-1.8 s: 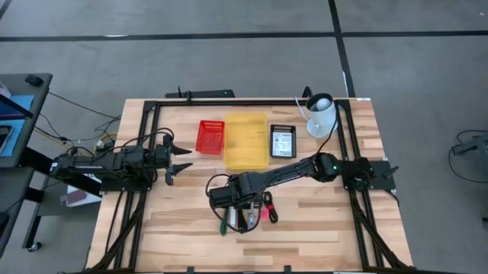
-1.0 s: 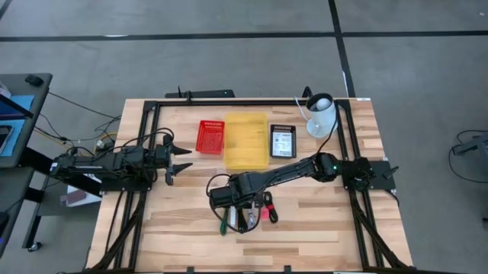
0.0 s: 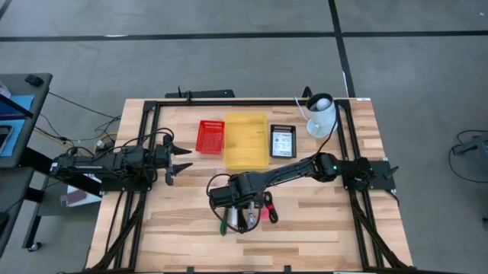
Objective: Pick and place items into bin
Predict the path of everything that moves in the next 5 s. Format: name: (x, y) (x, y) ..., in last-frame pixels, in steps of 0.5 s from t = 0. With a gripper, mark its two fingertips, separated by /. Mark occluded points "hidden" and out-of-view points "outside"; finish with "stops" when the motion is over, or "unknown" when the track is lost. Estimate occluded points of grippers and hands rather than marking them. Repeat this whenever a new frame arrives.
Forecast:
white rectangular stick: (235, 213) (235, 213) (235, 212) (236, 210) (249, 198) (255, 173) (266, 156) (279, 141) (282, 132) (283, 133) (278, 133)
robot's right gripper: (233, 205)/(236, 205) (232, 205)/(237, 205) (233, 205)/(235, 205) (234, 201)/(238, 202) (251, 187)/(254, 188) (253, 163)/(256, 163) (278, 148)/(281, 147) (282, 130)/(285, 129) (279, 127)/(282, 127) (280, 127)/(283, 126) (276, 127)/(279, 127)

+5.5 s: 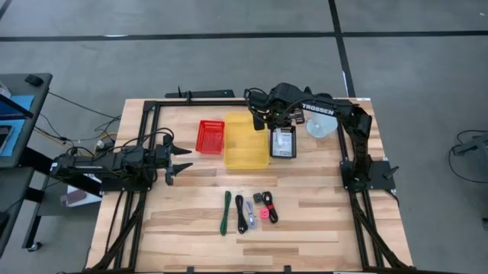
robot's right gripper: (276, 127)/(280, 127) (276, 128)/(282, 127) (273, 131)/(279, 130) (270, 150)/(275, 147) (270, 185)/(275, 180) (259, 205)/(264, 201) (242, 209)/(247, 205) (237, 213)/(241, 208) (259, 197)/(264, 194) (268, 206)/(273, 203) (271, 219)/(276, 215)

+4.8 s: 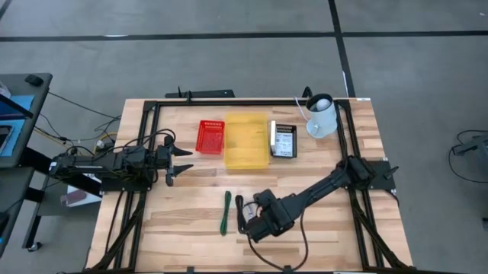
robot's right gripper: (271, 215)/(276, 212) (272, 223)/(277, 219) (275, 221)/(280, 217) (272, 217)/(277, 213) (273, 215)/(277, 211) (273, 216)/(277, 212) (274, 218)/(278, 215) (276, 219)/(279, 216) (280, 216)/(282, 215) (292, 204)/(293, 203) (267, 164)/(268, 163)

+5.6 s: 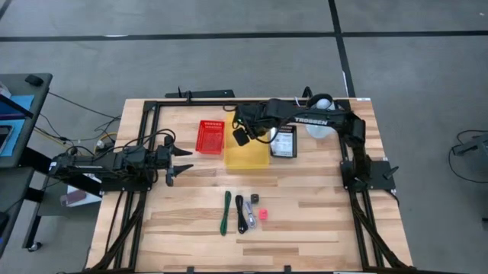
robot's right gripper: (252, 134)/(254, 132) (253, 134)/(257, 132) (249, 156)/(252, 153) (239, 195)/(243, 192) (237, 211)/(241, 208) (238, 217)/(241, 214) (240, 218)/(246, 213) (242, 218)/(249, 212) (243, 217)/(250, 211) (246, 218)/(252, 212) (248, 218)/(254, 213)

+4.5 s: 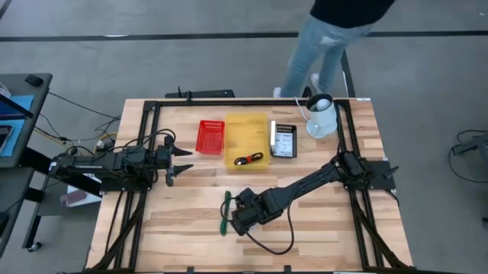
coiled light grey cable: (251, 215) hidden hidden (251, 215) (253, 216) (254, 217) (253, 216) (250, 209) (249, 186) (250, 158) (251, 135)
robot's right gripper: (246, 218)/(252, 212) (248, 218)/(254, 213) (248, 218)/(254, 212) (248, 215)/(254, 210) (251, 216)/(257, 211) (251, 217)/(253, 216) (250, 218)/(251, 216) (247, 212)/(248, 211) (238, 173)/(239, 172) (247, 135)/(249, 133) (250, 142)/(256, 135)

